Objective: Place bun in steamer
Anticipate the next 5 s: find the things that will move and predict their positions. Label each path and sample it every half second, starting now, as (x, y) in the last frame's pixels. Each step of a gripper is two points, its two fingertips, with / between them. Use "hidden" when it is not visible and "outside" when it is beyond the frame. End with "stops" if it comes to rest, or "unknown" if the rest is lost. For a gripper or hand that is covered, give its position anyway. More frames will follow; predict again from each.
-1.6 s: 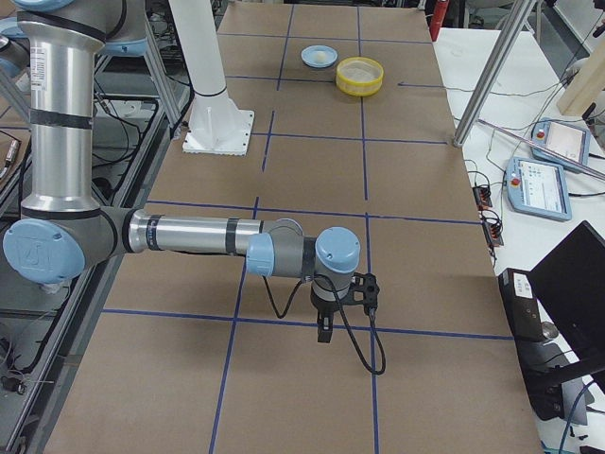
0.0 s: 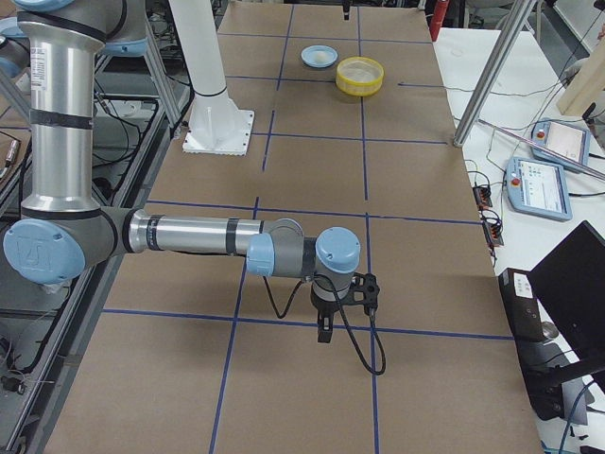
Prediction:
white bun: (320, 56) (320, 56) (320, 56) (320, 56) (320, 56) (320, 56) (320, 56) (319, 57) (319, 50) (320, 42) (337, 39)
robot's left gripper: (344, 19)/(343, 28) (325, 39)/(324, 47) (319, 49)/(317, 58) (321, 53)/(319, 62) (322, 56)/(320, 64) (321, 58)/(320, 64) (320, 60)/(319, 65) (319, 62)/(318, 65) (317, 60)/(317, 61) (318, 48)/(318, 49) (339, 36)/(339, 37)

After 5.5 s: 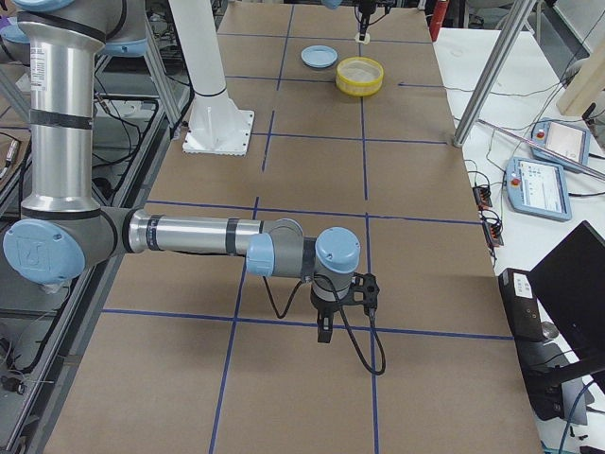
white bun: (362, 38) (364, 51) (362, 60) (360, 67) (359, 71) stops
robot's left gripper: (360, 43)/(360, 44) (362, 59)/(361, 60) (360, 67)/(359, 70) (358, 73)/(358, 76) (358, 75)/(357, 78) (359, 73)/(357, 79) (361, 68)/(358, 77) (367, 41)/(364, 49) (367, 14)/(363, 23) outside/(354, 2) outside

